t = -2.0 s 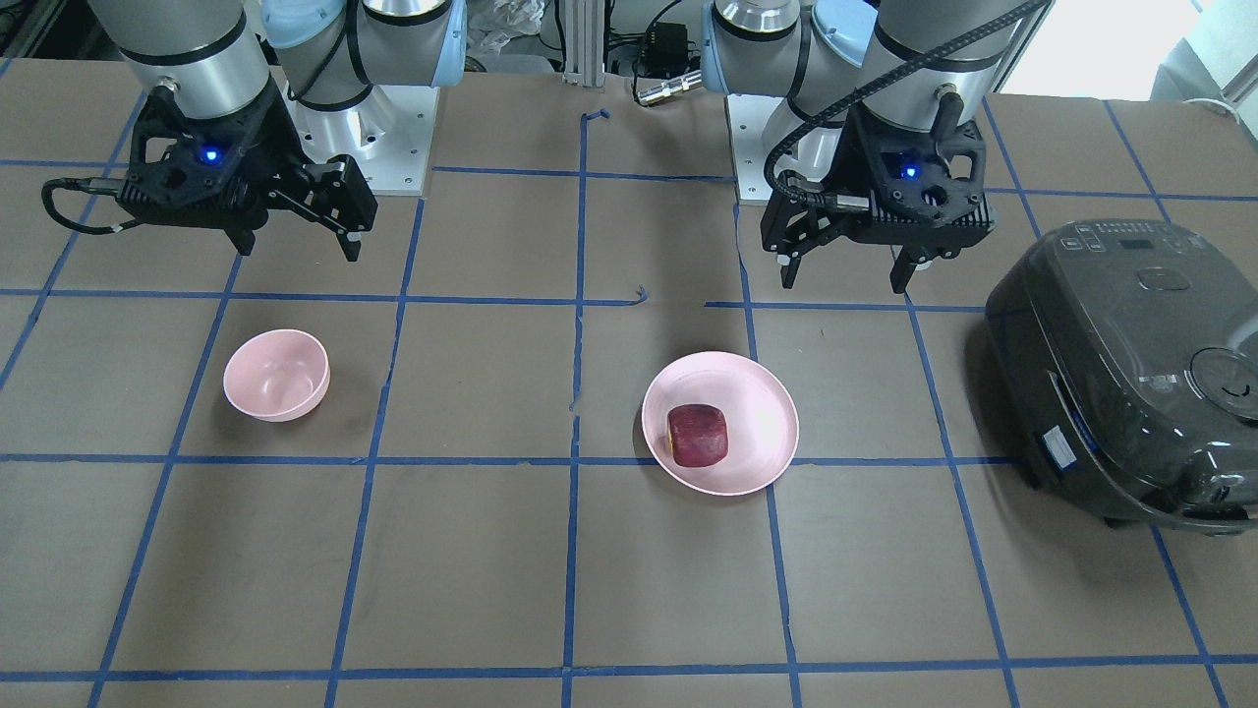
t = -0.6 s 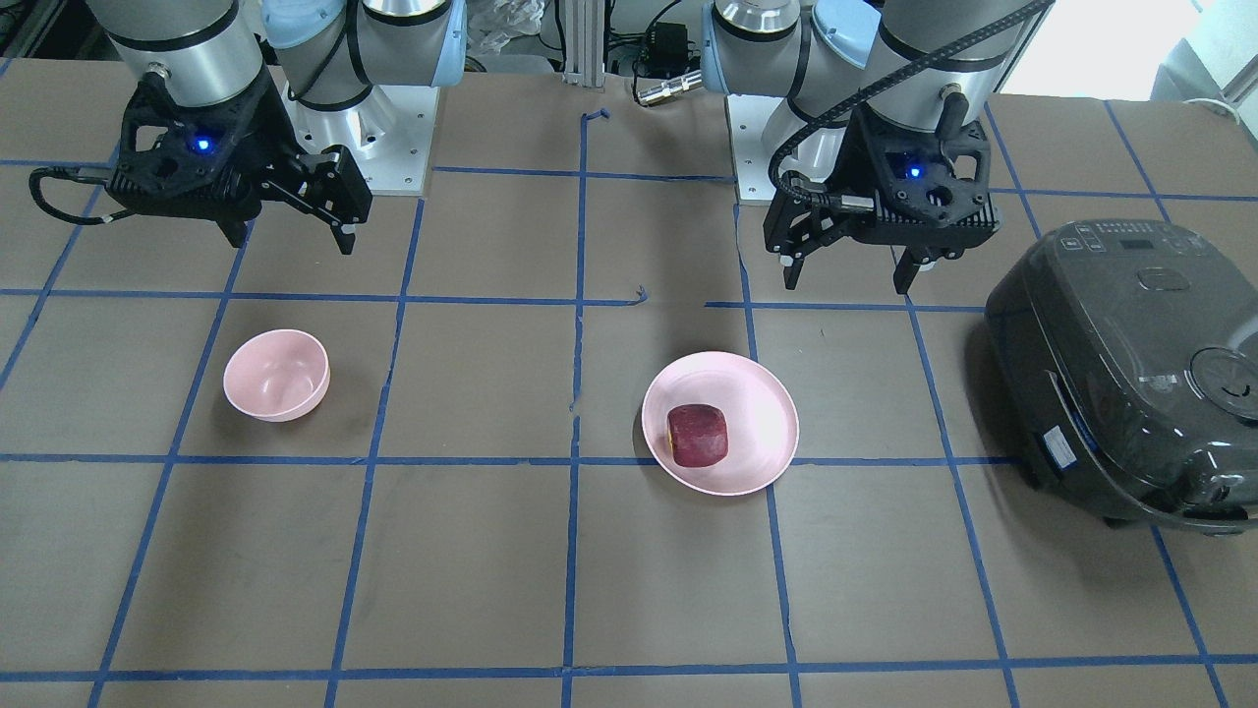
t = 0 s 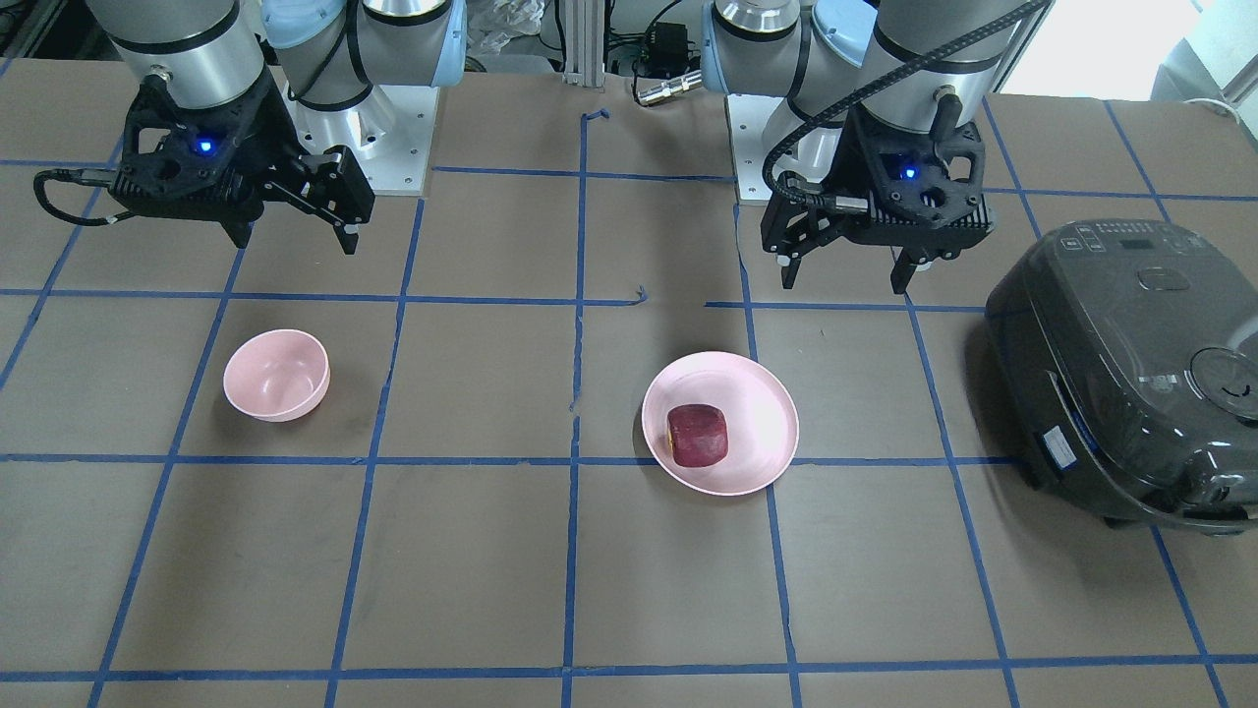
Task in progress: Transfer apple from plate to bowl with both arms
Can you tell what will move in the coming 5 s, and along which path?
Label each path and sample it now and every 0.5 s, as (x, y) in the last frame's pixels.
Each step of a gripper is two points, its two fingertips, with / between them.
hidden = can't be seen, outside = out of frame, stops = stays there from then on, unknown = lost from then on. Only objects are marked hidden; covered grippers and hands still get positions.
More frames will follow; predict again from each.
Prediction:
small pink bowl: (275, 374) (275, 374) (275, 374) (275, 374) (275, 374) (275, 374) (275, 374) (275, 374) (280, 371) (327, 369) (399, 367)
robot's left gripper: (891, 286)/(792, 283) (889, 287)/(790, 284) (888, 288)/(789, 285) (887, 289)/(788, 287) (885, 293)/(787, 291) (862, 321)/(767, 322) (794, 369)/(708, 372) (757, 405)/(681, 415) (743, 431)/(672, 442) (730, 439)/(661, 448) (735, 441)/(683, 449)
robot's right gripper: (349, 248)/(251, 242) (349, 247)/(251, 241) (343, 251)/(246, 245) (278, 282)/(181, 266) (232, 326)/(140, 316) (225, 357)/(144, 361) (259, 366)/(189, 372) (266, 374)/(214, 379) (244, 377)/(241, 377) (298, 364)/(294, 364) (412, 365)/(409, 365)

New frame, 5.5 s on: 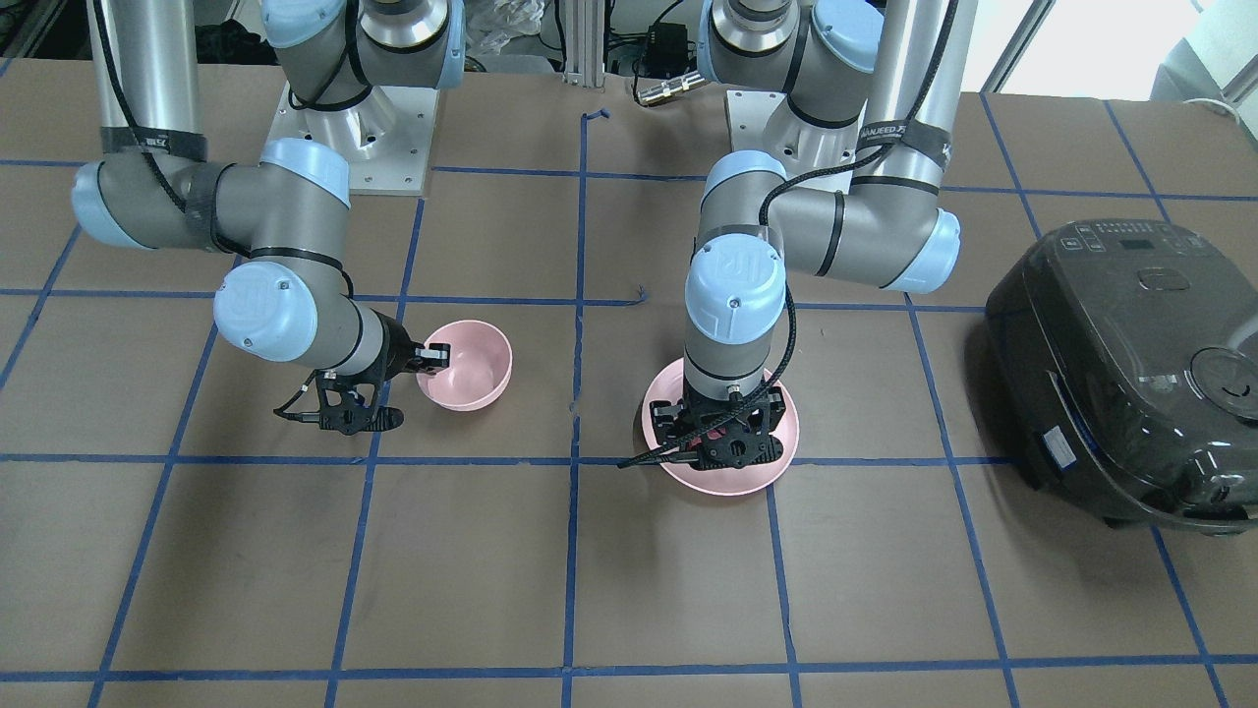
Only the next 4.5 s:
dark red apple: (696, 435) (667, 426) (623, 411) (552, 380) (480, 350) (466, 351) (466, 360) stops
robot's left gripper: (738, 441)/(684, 449) (725, 439)/(668, 445) (637, 414)/(579, 418) (528, 362)/(469, 363) (497, 350)/(442, 350) (494, 366)/(440, 367) (497, 369)/(438, 370) (510, 358)/(435, 358) (631, 360)/(548, 361) (813, 345)/(723, 346)
robot's right gripper: (432, 366)/(429, 366) (440, 372)/(402, 371) (374, 381)/(296, 377) (216, 388)/(131, 382) (194, 386)/(113, 379) (195, 388)/(115, 380) (192, 387)/(110, 377) (187, 386)/(104, 376) (209, 353)/(119, 342) (286, 272)/(190, 259)

